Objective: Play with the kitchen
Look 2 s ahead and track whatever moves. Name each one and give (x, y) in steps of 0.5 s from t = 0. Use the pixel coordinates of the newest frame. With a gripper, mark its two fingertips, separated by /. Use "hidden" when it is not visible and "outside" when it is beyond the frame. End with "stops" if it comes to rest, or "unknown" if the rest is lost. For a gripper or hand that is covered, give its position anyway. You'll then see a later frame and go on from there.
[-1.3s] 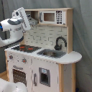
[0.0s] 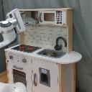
gripper: (24, 13)/(28, 22) (20, 14)/(23, 23) (19, 16)/(22, 25) (20, 16)/(22, 25) (16, 15)/(18, 24)

